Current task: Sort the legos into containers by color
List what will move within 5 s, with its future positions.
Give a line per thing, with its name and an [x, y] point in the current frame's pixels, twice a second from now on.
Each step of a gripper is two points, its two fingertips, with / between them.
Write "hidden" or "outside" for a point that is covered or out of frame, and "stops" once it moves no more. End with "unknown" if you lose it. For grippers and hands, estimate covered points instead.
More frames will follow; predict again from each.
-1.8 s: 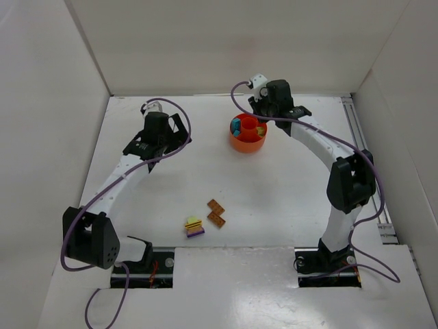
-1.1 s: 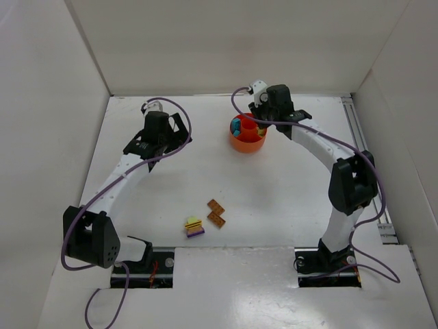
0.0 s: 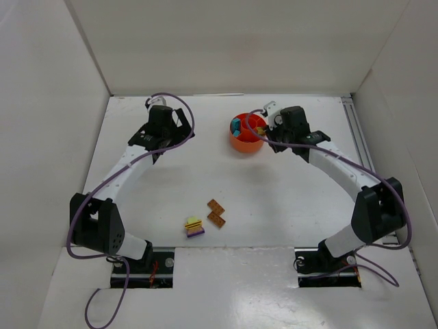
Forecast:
robot's left gripper: [170, 141]/[191, 131] [170, 136]/[192, 127] [173, 126]/[194, 117] [173, 125]/[194, 116] [172, 127]/[194, 118] [172, 131]/[193, 122] [170, 136]/[192, 127] [170, 138]/[191, 129] [169, 137]/[191, 128] [168, 146]/[190, 136] [149, 165]/[169, 149]
robot's right gripper: [270, 143]/[274, 140] [289, 145]/[294, 143] [290, 143]/[295, 140] [289, 142]/[294, 140] [281, 135]/[285, 133] [254, 108]/[258, 105] [247, 103]/[250, 100] [246, 115]/[250, 111] [246, 115]/[253, 108] [245, 125]/[254, 115] [206, 188]/[215, 176]

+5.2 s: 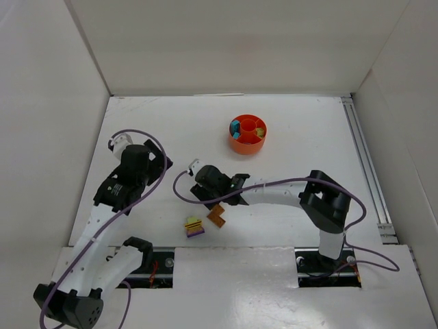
brown flat lego: [216, 206] [216, 206] [216, 210] hidden hidden [241, 114] [243, 116] [245, 122] [245, 125] hidden hidden
robot's left gripper: [148, 175]/[168, 159] [144, 180]/[164, 164] [144, 182]/[164, 165] [156, 174]/[177, 160] [167, 157]/[188, 148] [168, 155]/[190, 146] [169, 155]/[191, 147] [169, 155]/[191, 146] [168, 154]/[190, 145] [165, 155]/[188, 146] [157, 176]/[178, 165]
robot's right gripper: [205, 200]/[215, 189] [205, 207]/[216, 197] [210, 205]/[216, 200] [222, 155]/[228, 150] [233, 116]/[237, 110] [234, 115]/[238, 110] [237, 116]/[241, 110] [239, 123]/[243, 117] [239, 120]/[246, 109] [245, 123]/[254, 115] [216, 199]/[222, 185]

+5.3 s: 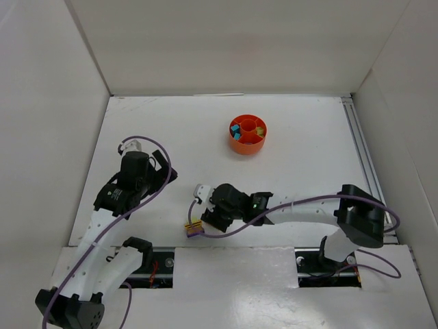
robot's left gripper: [154, 185]/[175, 172] [154, 185]/[175, 172] [154, 185]/[175, 172] [158, 177]/[179, 165] [167, 154]/[189, 144] stops
robot's right gripper: [212, 223]/[217, 209] [211, 226]/[220, 211] [210, 220]/[214, 214] [221, 171]/[226, 165] [239, 117]/[243, 112] [240, 120]/[243, 115] [241, 120]/[244, 114] [241, 125]/[244, 120] [241, 128]/[247, 118] [245, 122]/[250, 115] [229, 113]/[240, 101]

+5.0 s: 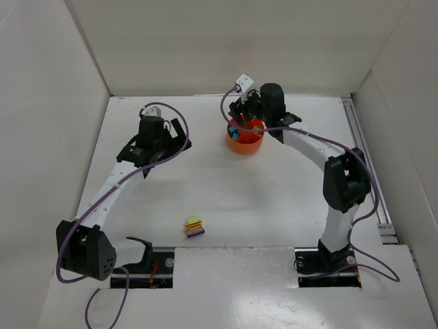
robot's right gripper: [229, 113]/[240, 101] [228, 124]/[238, 113] [233, 122]/[238, 118] [243, 119]/[248, 115] [242, 119]/[246, 115] [237, 114]/[241, 110] [239, 122]/[243, 119] [241, 126]/[251, 118] [245, 119]/[257, 109] [250, 130]/[267, 119] [255, 136]/[274, 126]

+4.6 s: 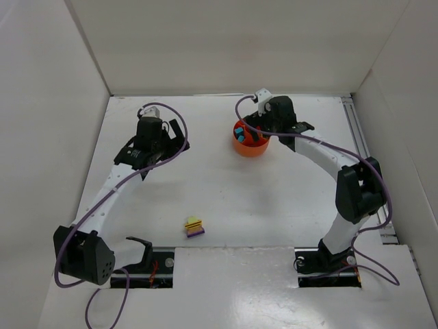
striped yellow and purple lego stack: [194, 229] [194, 229] [194, 229] [194, 229] hidden hidden hidden hidden [245, 199] [247, 198] [248, 197]
lime green lego: [192, 220] [192, 220] [192, 220] [192, 220] hidden hidden hidden hidden [247, 194] [250, 193] [252, 191]
robot's left gripper: [166, 152]/[187, 143] [161, 155]/[183, 146] [158, 170]/[179, 157] [166, 202]/[186, 188] [189, 229]/[212, 220] [184, 239]/[208, 228] [191, 234]/[212, 226] [194, 230]/[207, 224] [227, 205]/[241, 211] [242, 194]/[253, 206] [243, 191]/[254, 204]
robot's right gripper: [251, 131]/[269, 120] [256, 138]/[275, 127] [259, 138]/[279, 127] [259, 159]/[279, 147] [259, 163]/[279, 151] [262, 169]/[281, 156] [264, 168]/[284, 157] [265, 168]/[285, 157] [269, 173]/[286, 166] [258, 174]/[266, 167] [248, 186]/[254, 181]

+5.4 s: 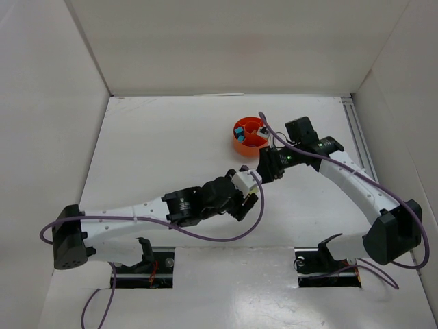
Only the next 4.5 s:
lime green lego: [253, 190] [253, 187] [253, 184] [259, 161] [267, 135] hidden hidden hidden hidden [264, 132]
robot's left gripper: [242, 190]/[253, 203] [240, 185]/[252, 198] [241, 183]/[252, 195] [232, 192]/[244, 204] [211, 178]/[225, 179] [204, 178]/[218, 177] [196, 170]/[209, 167] [191, 160]/[205, 157] stops
robot's right gripper: [249, 184]/[252, 183] [246, 184]/[251, 181] [247, 183]/[249, 181] [258, 161]/[260, 160] [269, 132]/[275, 129] [268, 126]/[275, 123] [259, 117]/[266, 114] [261, 119]/[269, 115] [264, 121]/[271, 117] [264, 126]/[271, 122]

